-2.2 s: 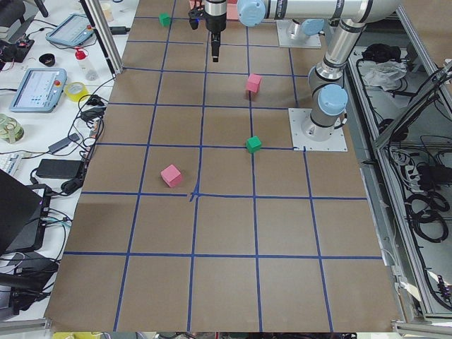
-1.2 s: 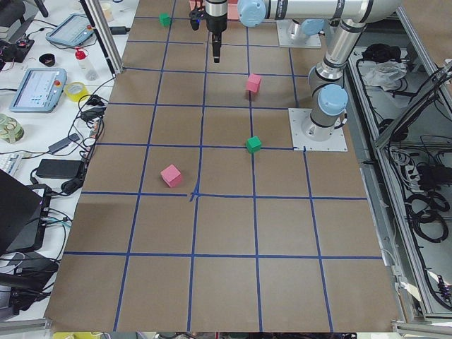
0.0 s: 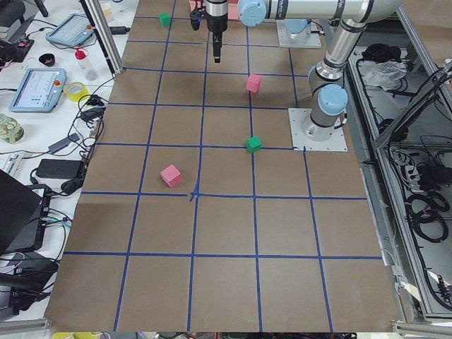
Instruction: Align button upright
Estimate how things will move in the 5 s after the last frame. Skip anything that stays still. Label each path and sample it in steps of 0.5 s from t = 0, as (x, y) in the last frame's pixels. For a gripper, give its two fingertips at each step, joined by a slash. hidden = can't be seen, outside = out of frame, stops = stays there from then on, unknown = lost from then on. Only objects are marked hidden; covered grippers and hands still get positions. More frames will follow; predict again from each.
robot's right gripper: outside outside (213, 2)/outside (214, 4)/outside (214, 6)/outside (214, 8)/(214, 0) (213, 9)/(213, 1) (213, 9)/(213, 1) (214, 9)/(214, 3) (213, 6)/(213, 3) outside

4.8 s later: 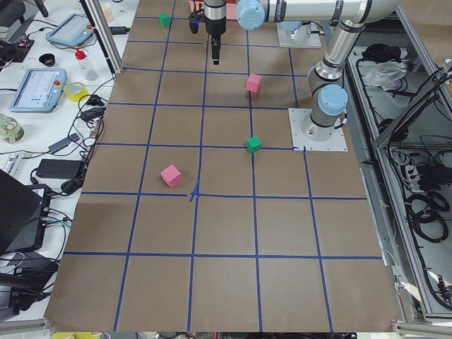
yellow-capped push button: hidden hidden hidden hidden (198, 43) (201, 49) (205, 59) (208, 70) stops
robot's left gripper: (217, 65)/(217, 51) (217, 65)/(217, 51) (217, 66)/(217, 52) (218, 67)/(219, 53) (220, 66)/(221, 52) (228, 69)/(228, 55) (236, 70)/(236, 56) (244, 72)/(244, 58) (247, 75)/(247, 62) (242, 78)/(243, 65) (242, 75)/(242, 61)
robot's right gripper: (213, 2)/outside outside outside (193, 7)/(194, 3) (195, 34)/(194, 30) (201, 57)/(200, 53) (204, 66)/(203, 62) (208, 70)/(207, 67) (203, 61)/(200, 53) (203, 22)/(201, 14) outside

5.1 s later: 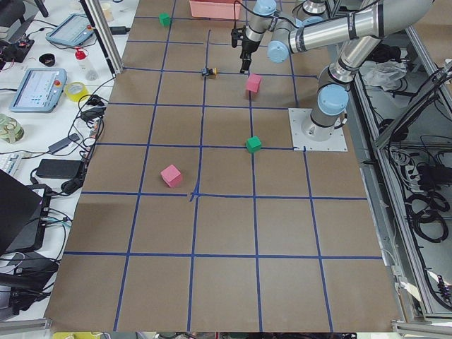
robot's left gripper: (242, 74)/(241, 60) (238, 70)/(237, 56) (236, 68)/(233, 56) (233, 67)/(231, 55) (231, 69)/(228, 57) (226, 71)/(223, 60) (222, 72)/(221, 61) (218, 73)/(219, 64) (215, 75)/(216, 66) stops

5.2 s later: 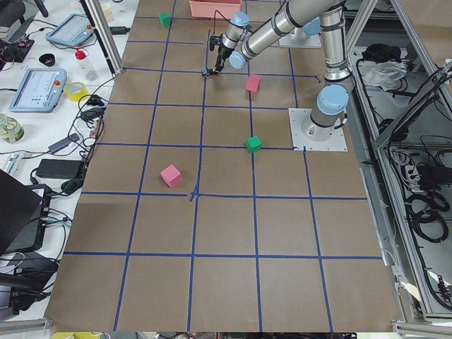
yellow-capped push button: (209, 71) (210, 72) (211, 73) (215, 72) (223, 70) hidden hidden hidden hidden hidden hidden
robot's left gripper: (215, 75)/(216, 70) (214, 72)/(214, 68) (215, 72)/(216, 69) (221, 76)/(221, 72) (229, 70)/(228, 65) (236, 60)/(233, 55) (236, 54)/(231, 49) (234, 56)/(229, 51) (231, 59)/(226, 54) (229, 63)/(224, 59) (228, 63)/(222, 59)

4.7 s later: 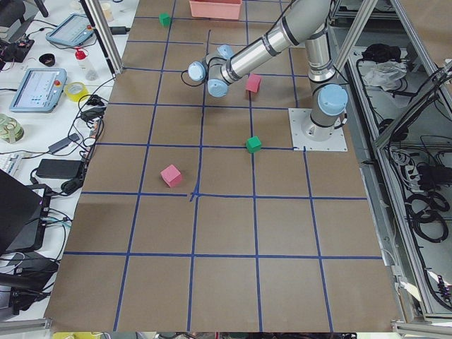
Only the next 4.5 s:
robot's left gripper: (229, 63)/(223, 59) (228, 63)/(222, 59) (228, 64)/(222, 60) (228, 64)/(223, 61) (230, 66)/(219, 58) (221, 66)/(208, 56) (215, 72)/(203, 60) (208, 80)/(203, 66) (214, 71)/(210, 57) (216, 64)/(212, 49)

